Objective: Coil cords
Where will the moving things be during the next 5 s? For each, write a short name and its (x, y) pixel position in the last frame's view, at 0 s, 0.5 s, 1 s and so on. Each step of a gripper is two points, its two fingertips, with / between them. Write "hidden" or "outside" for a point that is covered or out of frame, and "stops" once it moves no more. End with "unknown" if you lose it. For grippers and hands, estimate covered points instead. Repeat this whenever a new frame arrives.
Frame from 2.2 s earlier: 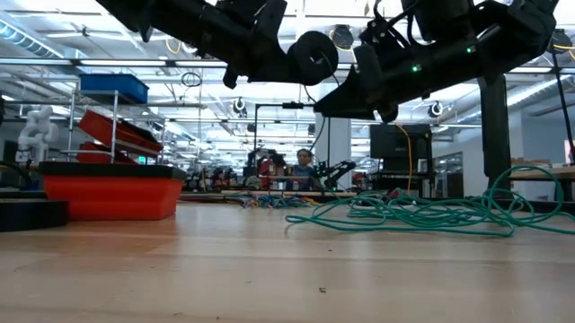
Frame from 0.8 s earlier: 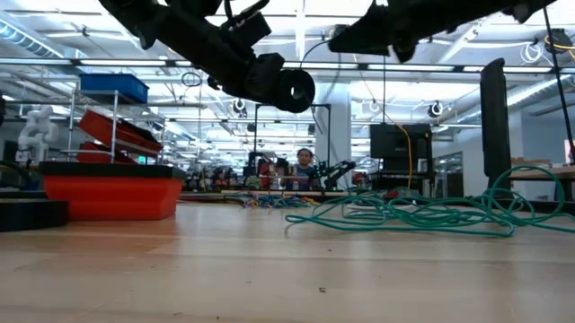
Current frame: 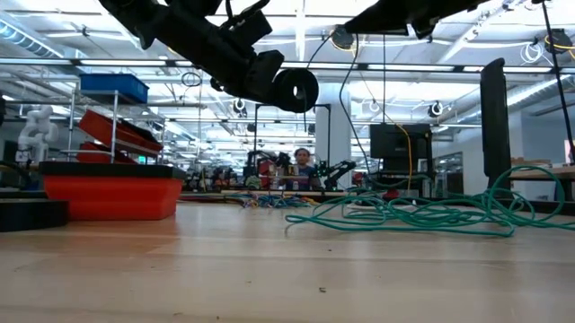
spool for black cord: (296, 91) (296, 93) (298, 90) (297, 90) (292, 100) (267, 135) (235, 173) (234, 184) (225, 187) stops
thin black cord: (342, 99) (342, 90) (355, 106) (359, 124) (348, 141) (314, 161) (284, 181) (284, 188) (280, 192) stops
robot's left gripper: (284, 104)/(284, 104) (284, 107)/(285, 107) (286, 105)/(286, 105) (292, 93)/(292, 93) (290, 99)/(290, 99) (252, 146)/(253, 146) (222, 181)/(222, 181) (220, 194)/(221, 194) (206, 202)/(211, 199) (201, 194)/(209, 186) (208, 162)/(212, 161)
robot's right gripper: (349, 31)/(349, 31) (350, 21)/(350, 21) (362, 58)/(362, 58) (358, 103)/(358, 103) (342, 134)/(342, 134) (337, 131)/(341, 131) (337, 123)/(344, 124) (347, 114)/(353, 115) (348, 111)/(354, 112) (350, 113)/(355, 113) (353, 119)/(359, 118)

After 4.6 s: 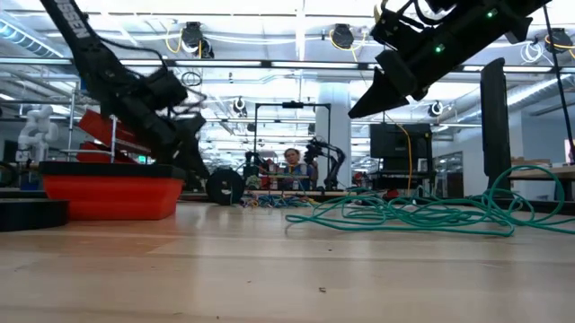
spool for black cord: (225, 187) (225, 187) (225, 187) (225, 187) (231, 186) (239, 183) (233, 186) (231, 189) (232, 193) stops
robot's left gripper: (202, 185)/(209, 178) (208, 160)/(213, 161) (203, 148)/(217, 155) (214, 173)/(230, 183) (225, 190)/(229, 191) (234, 183)/(235, 183) (223, 183)/(224, 182) (216, 191)/(225, 176) (217, 188)/(226, 168) (254, 123)/(256, 102) (265, 129)/(273, 110)
robot's right gripper: (352, 116)/(358, 116) (353, 119)/(359, 118) (352, 118)/(358, 117) (353, 118)/(358, 117) (353, 118)/(358, 118) (353, 119)/(359, 118) (353, 119)/(359, 118) (354, 120)/(359, 119) (362, 128)/(367, 126) (375, 152)/(378, 147) (369, 160)/(369, 155)

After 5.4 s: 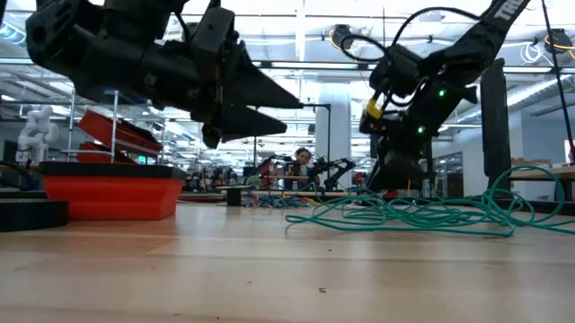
robot's left gripper: (286, 128)/(295, 106) (287, 128)/(296, 107) (285, 132)/(294, 113) (285, 132)/(294, 114) (283, 137)/(292, 121) (282, 137)/(292, 121) (282, 137)/(292, 122) stops
robot's right gripper: (370, 191)/(369, 186) (370, 191)/(370, 185) (372, 190)/(372, 186) (365, 185)/(365, 185) (367, 169)/(368, 169) (367, 179)/(370, 172) (357, 170)/(359, 168) (363, 187)/(365, 187) (361, 191)/(363, 191) (360, 190)/(363, 191) (360, 181)/(365, 183)

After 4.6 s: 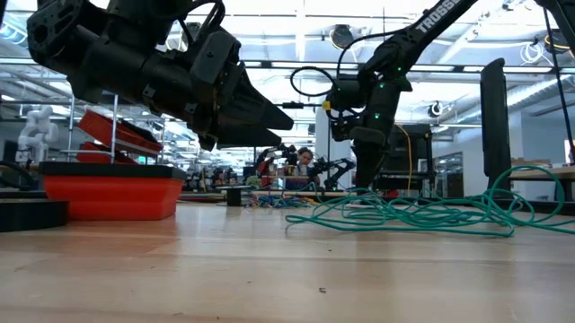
spool for white cord: (361, 197) (361, 197) (361, 197) (361, 197) (361, 197) (361, 197) (361, 197) (361, 197) (361, 197) (344, 151) (343, 90)
white cord: (386, 203) (386, 203) (386, 203) (386, 203) (386, 203) (386, 203) (386, 203) (386, 203) (386, 203) (352, 180) (346, 144)
robot's left gripper: (280, 141)/(290, 127) (280, 140)/(291, 125) (280, 140)/(291, 125) (280, 140)/(291, 125) (280, 141)/(290, 126) (280, 141)/(290, 127) (280, 141)/(290, 127) (279, 142)/(290, 128) (277, 145)/(288, 132) (276, 128)/(292, 121) (306, 88)/(325, 83)
robot's right gripper: (360, 187)/(363, 188) (360, 184)/(366, 186) (359, 189)/(365, 190) (362, 202)/(365, 201) (356, 190)/(359, 190) (355, 190)/(359, 190) (356, 191)/(359, 191) (356, 195)/(359, 195) (357, 194)/(358, 194) (344, 141)/(346, 140) (347, 79)/(346, 81)

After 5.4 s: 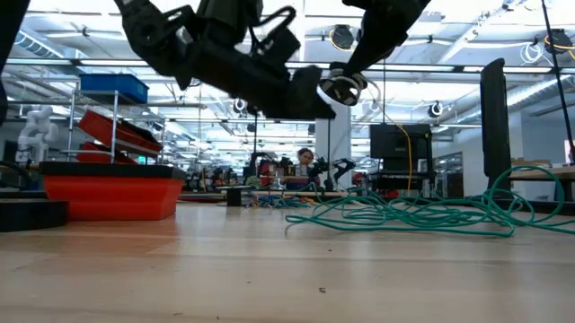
spool for white cord: (342, 84) (342, 83) (342, 84) (369, 107) (470, 186) (481, 199) stops
white cord: (356, 136) (357, 136) (357, 137) (371, 148) (426, 189) (440, 189) stops
robot's left gripper: (316, 117)/(334, 118) (335, 124)/(355, 122) (348, 127)/(369, 131) (347, 138)/(360, 141) (351, 126)/(362, 129) (404, 126)/(411, 131) (435, 127)/(435, 134) (438, 151)/(433, 162) (442, 164)/(437, 177) (444, 166)/(437, 180) (443, 167)/(435, 182)
robot's right gripper: (347, 75)/(346, 76) (344, 72)/(344, 74) (343, 72)/(343, 74) (343, 72)/(342, 73) (359, 35)/(359, 35) (456, 101)/(453, 104) (485, 145)/(478, 149) (503, 140)/(496, 144) (483, 153)/(482, 158) (461, 161)/(463, 166) (509, 155)/(508, 161)

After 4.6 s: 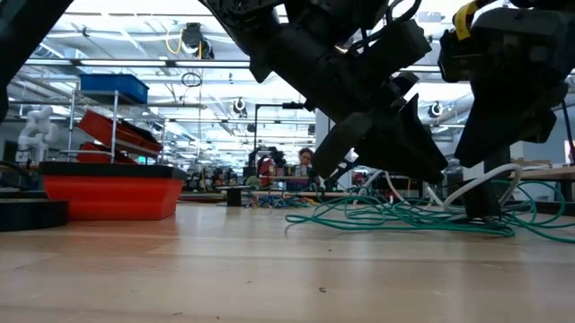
spool for white cord: (481, 199) (481, 199) (476, 200) (467, 198) (462, 194) (443, 192) (420, 190) (416, 190) (408, 179) (395, 125) (385, 67)
white cord: (440, 189) (440, 189) (439, 190) (436, 191) (435, 192) (427, 192) (417, 192) (414, 191) (409, 189) (409, 174) (416, 157)
robot's left gripper: (443, 167)/(436, 181) (443, 168)/(435, 183) (443, 168)/(435, 183) (439, 189)/(428, 205) (442, 190)/(430, 207) (424, 201)/(424, 202) (400, 211)/(400, 212) (400, 212)/(400, 212) (387, 214)/(386, 216) (333, 95)/(330, 99) (309, 9)/(308, 7)
robot's right gripper: (462, 159)/(464, 164) (521, 158)/(520, 164) (494, 175)/(498, 180) (460, 170)/(466, 177) (445, 168)/(451, 174) (441, 158)/(446, 164) (459, 135)/(463, 141) (424, 174)/(430, 177) (417, 171)/(417, 171) (399, 117)/(399, 117) (402, 36)/(402, 36)

